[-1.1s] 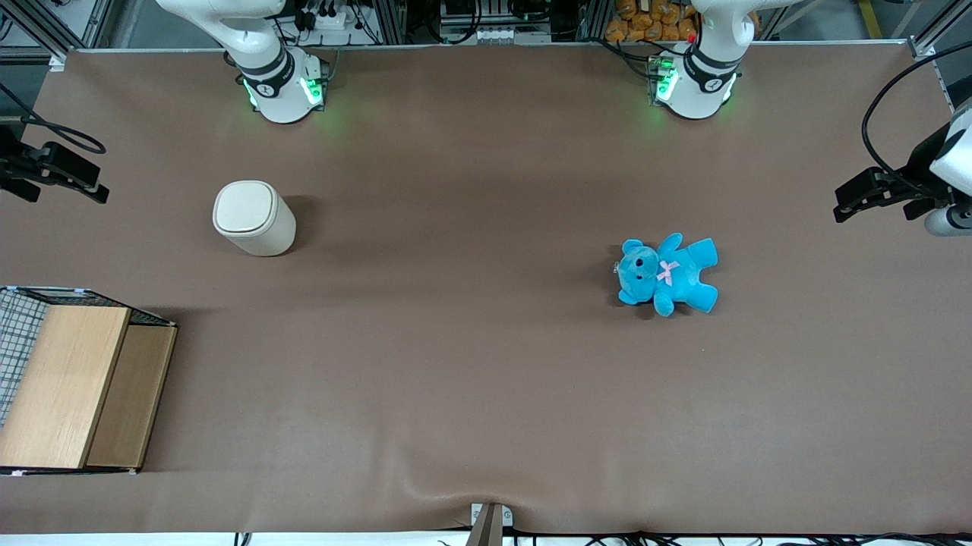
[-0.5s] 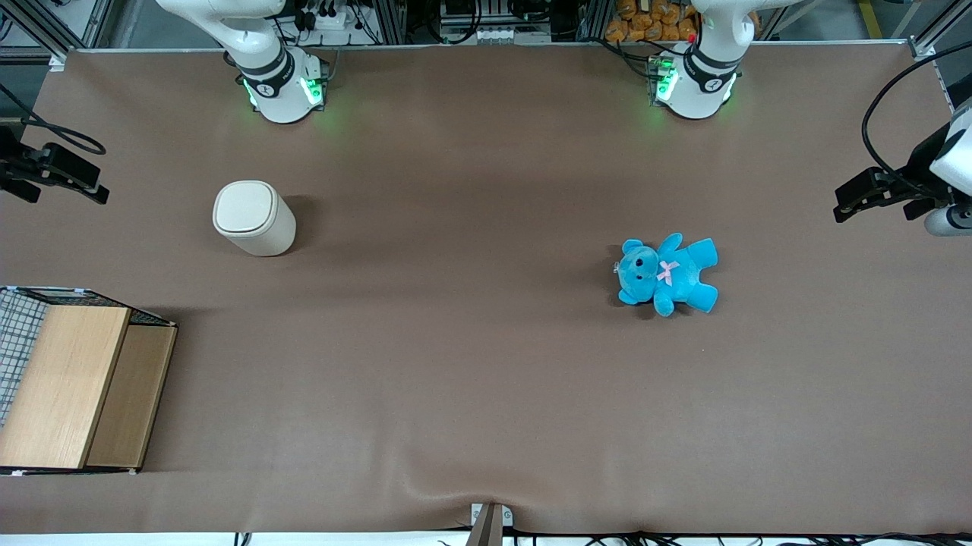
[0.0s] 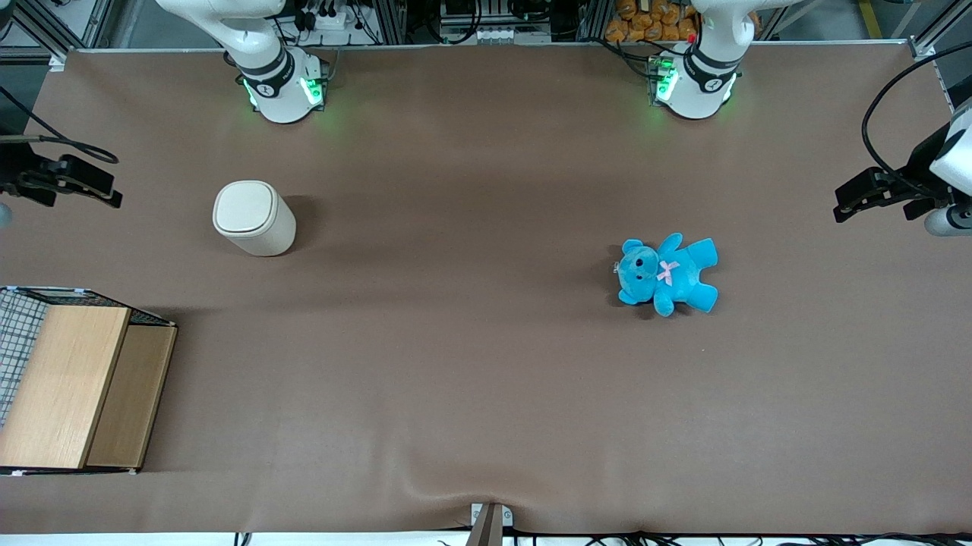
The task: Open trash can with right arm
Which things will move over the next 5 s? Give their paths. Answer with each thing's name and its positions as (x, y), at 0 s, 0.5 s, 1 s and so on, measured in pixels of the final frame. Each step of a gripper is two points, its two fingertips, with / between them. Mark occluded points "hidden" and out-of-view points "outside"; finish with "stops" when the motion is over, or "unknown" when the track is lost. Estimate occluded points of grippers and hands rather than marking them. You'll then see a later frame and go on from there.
left gripper: (121, 196)/(118, 206) (141, 194)/(139, 203) (161, 192)/(160, 200) (181, 190)/(181, 197) (189, 191)/(189, 199) (203, 191)/(203, 199) (212, 194)/(212, 201) (221, 198)/(219, 206) stops

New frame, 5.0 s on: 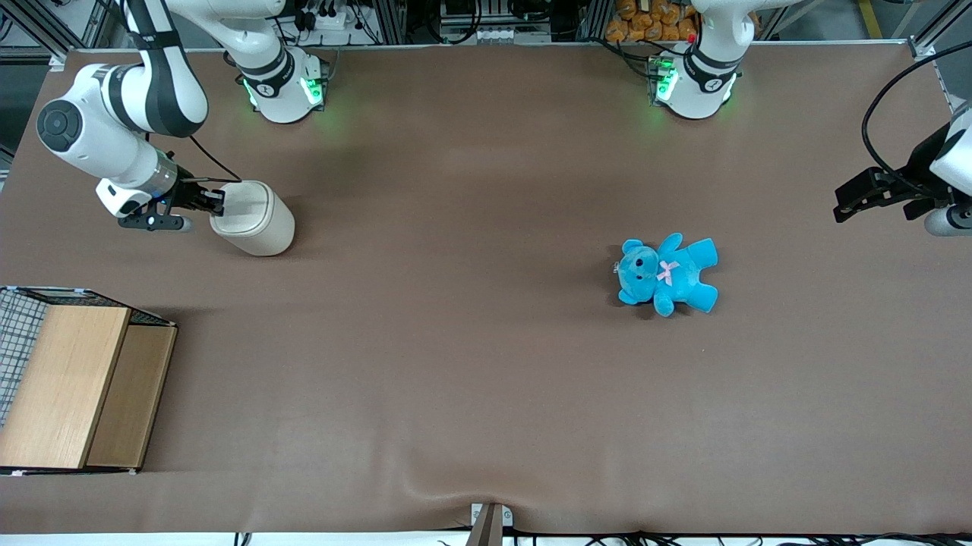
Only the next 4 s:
left gripper: (223, 205)/(222, 212) (218, 199)/(218, 206) (200, 193)/(200, 201) (178, 186)/(176, 195) (153, 181)/(151, 190) (127, 177)/(123, 186) (100, 172)/(96, 182) (87, 172)/(83, 182) (85, 174)/(82, 185)

